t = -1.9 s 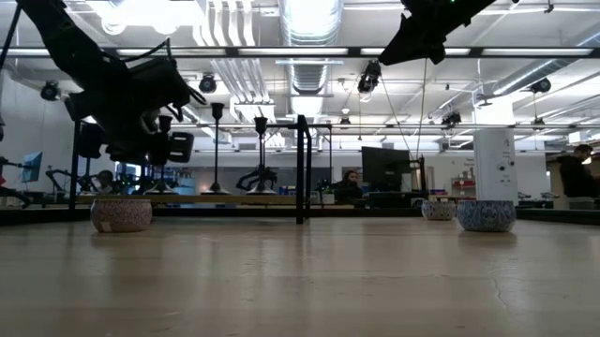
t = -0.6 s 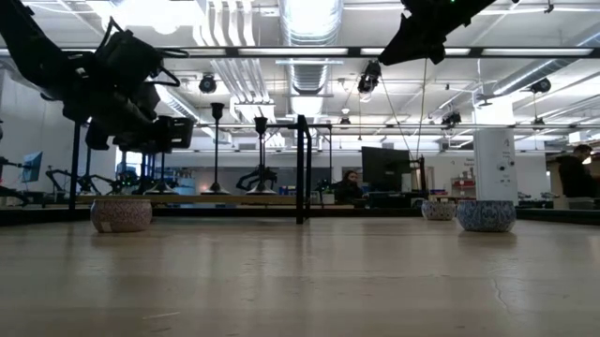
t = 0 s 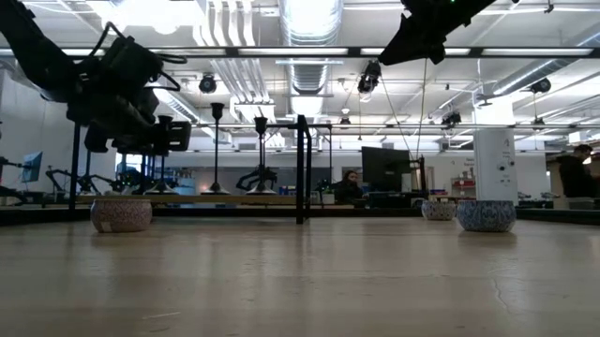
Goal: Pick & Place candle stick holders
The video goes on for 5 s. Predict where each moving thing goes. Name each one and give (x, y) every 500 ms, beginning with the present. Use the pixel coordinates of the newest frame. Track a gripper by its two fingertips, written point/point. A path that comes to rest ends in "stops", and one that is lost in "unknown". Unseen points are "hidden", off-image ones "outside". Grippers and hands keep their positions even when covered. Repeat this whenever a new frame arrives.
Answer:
robot's left gripper: (155, 150)/(167, 150) (157, 150)/(169, 150) (161, 150)/(163, 150) (161, 150)/(162, 150) (162, 148)/(164, 148) (170, 153)/(171, 153) (171, 152)/(172, 153) (167, 153)/(169, 153) (163, 152)/(169, 153) (159, 152)/(172, 153) (163, 144)/(177, 146)

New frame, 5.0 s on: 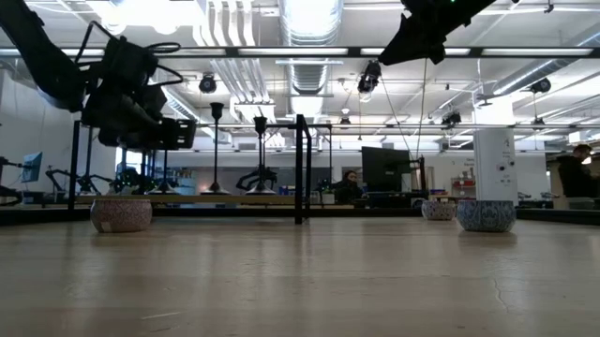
robot's left gripper: (163, 144)/(177, 146) (162, 143)/(176, 146) (157, 136)/(171, 140) (155, 125)/(169, 128) (168, 76)/(181, 74) outside outside outside outside stops
robot's right gripper: (380, 61)/(382, 63) (380, 61)/(382, 63) (380, 61)/(382, 64) (380, 61)/(382, 63) (380, 61)/(382, 64) (380, 61)/(382, 64) (380, 61)/(382, 63) (379, 60)/(382, 63) (335, 24)/(334, 31) (277, 108)/(278, 113) (264, 168)/(265, 169)

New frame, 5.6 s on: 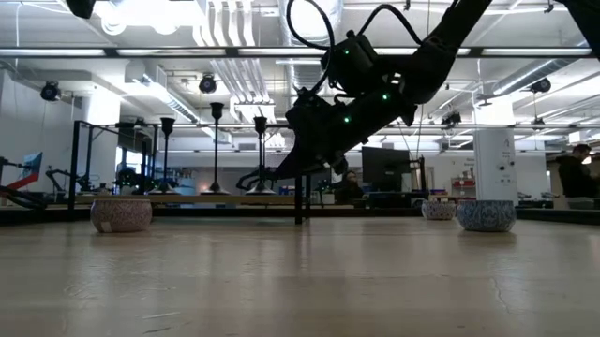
robot's right gripper: (276, 176)/(276, 176) (280, 177)/(280, 177) (286, 181)/(286, 181) (289, 181)/(289, 181) (293, 167)/(293, 167) (340, 124)/(340, 124) (419, 113)/(422, 115) (426, 164)/(445, 166) (424, 184)/(448, 184) (421, 194)/(446, 194) (420, 193)/(445, 194)

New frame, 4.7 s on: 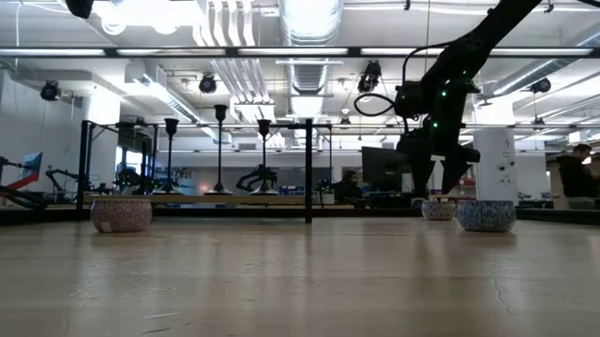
robot's right gripper: (419, 193)/(444, 194) (420, 193)/(445, 195) (425, 204)/(450, 204) (417, 192)/(441, 192) (419, 204)/(445, 201) (422, 208)/(449, 205) (427, 208)/(450, 205) (429, 206)/(448, 204) (430, 205)/(449, 204) (423, 199)/(448, 198) (405, 168)/(438, 170)

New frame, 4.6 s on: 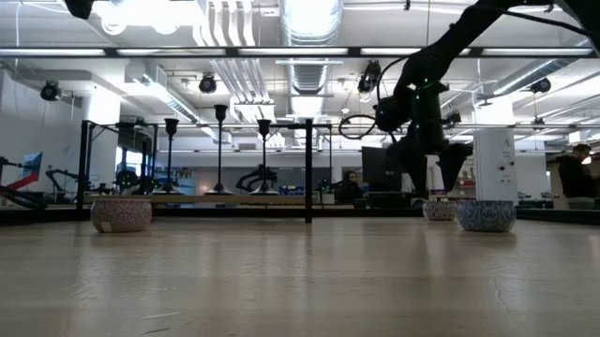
robot's right gripper: (422, 195)/(448, 193) (400, 168)/(434, 170) (406, 186)/(444, 184) (420, 208)/(459, 206) (421, 210)/(458, 209) (423, 212)/(461, 211) (425, 212)/(454, 212) (422, 212)/(450, 213) (417, 213)/(445, 214) stops

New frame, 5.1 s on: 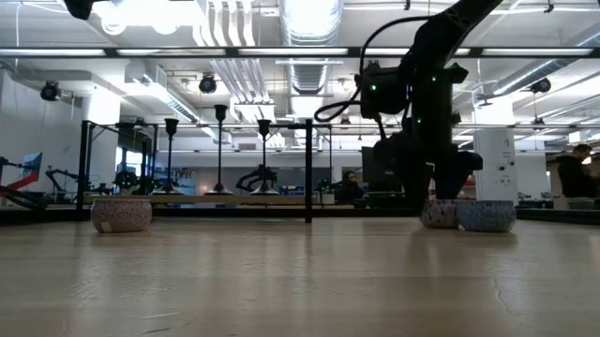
white patterned candle bowl: (443, 213) (465, 216) (466, 216) (466, 216) (466, 216) (466, 216) (454, 210) (417, 203) (352, 199) (316, 205) (281, 210)
blue patterned candle bowl: (487, 216) (532, 217) stops
robot's right gripper: (418, 216)/(442, 216) (402, 214)/(419, 220) (377, 167)/(381, 173) (441, 172)/(438, 180) (476, 200)/(466, 202) (476, 225)/(469, 223) (455, 219)/(452, 220) (423, 203)/(424, 208) (357, 202)/(356, 206) (273, 205)/(278, 207) (253, 218)/(262, 218)

